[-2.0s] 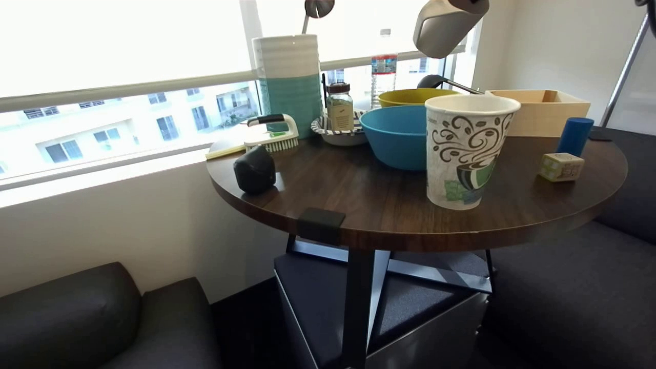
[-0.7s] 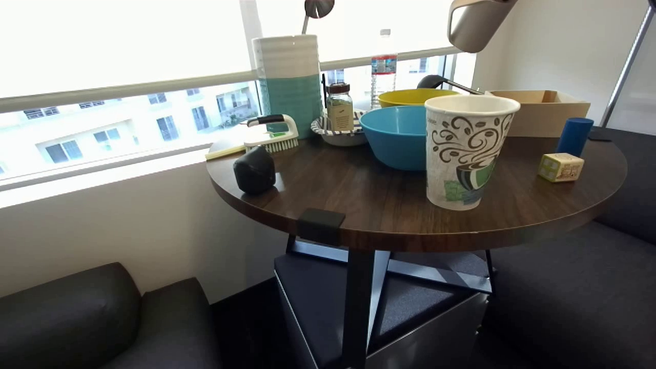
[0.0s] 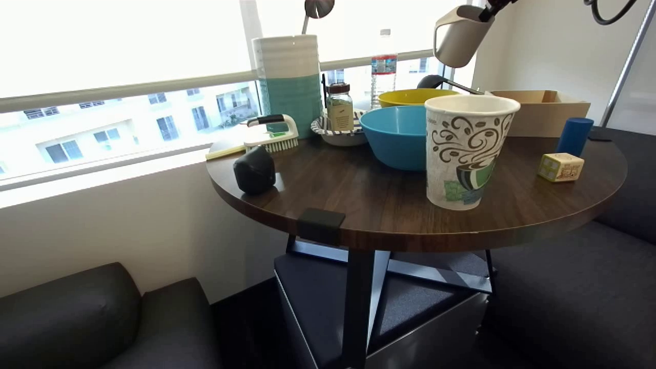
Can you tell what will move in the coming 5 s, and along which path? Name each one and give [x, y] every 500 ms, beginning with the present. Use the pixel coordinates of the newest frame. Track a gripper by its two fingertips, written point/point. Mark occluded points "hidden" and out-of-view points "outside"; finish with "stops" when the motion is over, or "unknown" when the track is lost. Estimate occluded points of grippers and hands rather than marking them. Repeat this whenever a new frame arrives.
grey mug with handle: [462, 36] [458, 45] [459, 61] [460, 81] [460, 88] stops
gripper: [484, 19]/[482, 20] [477, 30]/[475, 30] [480, 45]/[479, 45] [478, 66]/[477, 66] [477, 71]/[471, 71] [474, 46]/[452, 46] [472, 34]/[448, 25] [498, 44]/[487, 30] [482, 52]/[477, 38] [462, 65]/[480, 44] [487, 90]/[536, 67]

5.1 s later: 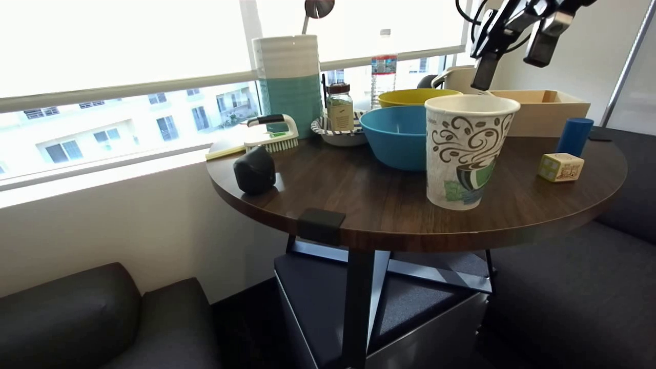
patterned paper cup: [466, 150] [467, 150] [467, 150] [475, 147] [474, 126] [474, 82] [463, 69] [452, 55] [442, 44] [435, 39] [423, 34]
gripper: [482, 90]/[533, 69] [456, 96]/[498, 88] [446, 114]/[477, 113] [452, 122]/[462, 122] [451, 108]/[452, 108] [452, 52]/[454, 51] [441, 7]/[442, 7] [434, 15]/[435, 15] [434, 17]/[435, 18] [426, 7]/[428, 8] outside

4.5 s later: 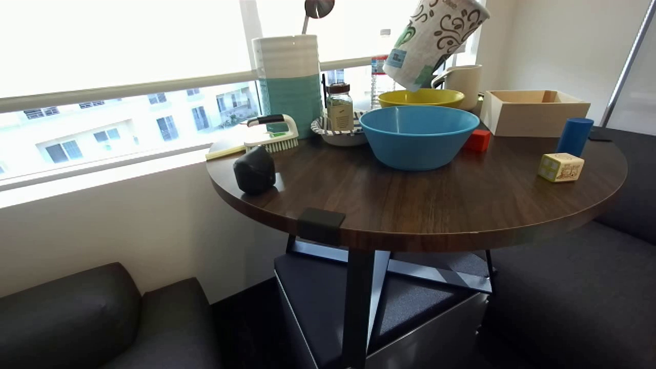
patterned paper cup: [435, 39] [422, 33] [412, 27] [419, 17] hidden hidden hidden hidden hidden hidden hidden
gripper: [426, 6]/[427, 7] outside outside outside outside outside outside outside outside outside outside

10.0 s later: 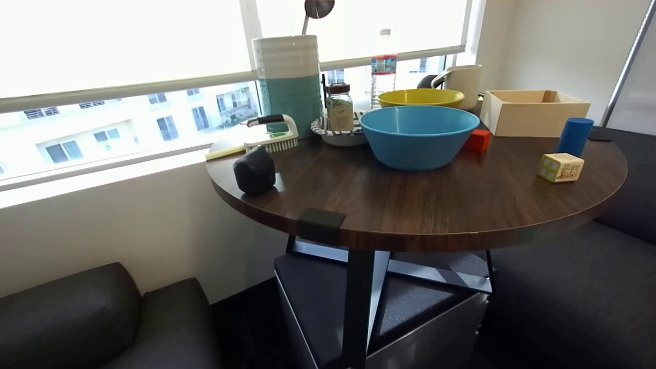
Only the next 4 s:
patterned paper cup: hidden hidden [517, 2] [543, 9] [567, 49] [552, 83] [538, 116] [536, 139] [533, 143]
gripper: outside outside outside outside [531, 13]/[534, 13] [491, 62]/[494, 62] [498, 85]/[501, 85] [507, 111]/[512, 111] [491, 75]/[536, 79]

